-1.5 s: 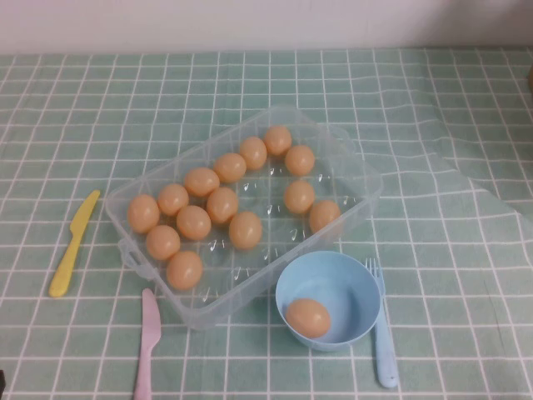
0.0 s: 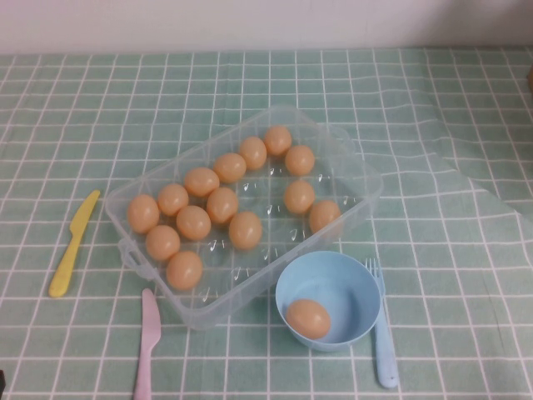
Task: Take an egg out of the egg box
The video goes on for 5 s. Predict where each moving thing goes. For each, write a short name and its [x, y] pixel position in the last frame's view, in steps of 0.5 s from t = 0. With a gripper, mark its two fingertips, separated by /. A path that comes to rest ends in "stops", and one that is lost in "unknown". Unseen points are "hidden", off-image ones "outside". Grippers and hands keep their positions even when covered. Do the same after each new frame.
robot's right gripper: outside outside outside outside [473, 232]/[473, 232] [340, 178]/[356, 171] [301, 179]/[333, 169] [294, 189]/[330, 175] [306, 198]/[341, 184] [305, 208]/[340, 192] [306, 225]/[339, 210]

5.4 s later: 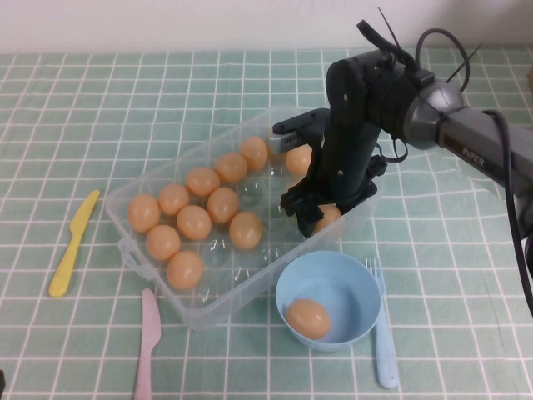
brown egg: [326, 219] [324, 206] [327, 187] [352, 291] [338, 294] [344, 304] [343, 301] [345, 296] stops
robot's right gripper: [308, 228]/[340, 213] [304, 210]/[331, 198] [315, 192]/[346, 176] [329, 292]/[359, 275] [320, 296]/[349, 279] [319, 299]/[352, 280] [372, 289]/[385, 281] [435, 275]/[436, 274] [502, 349]/[502, 349] outside outside

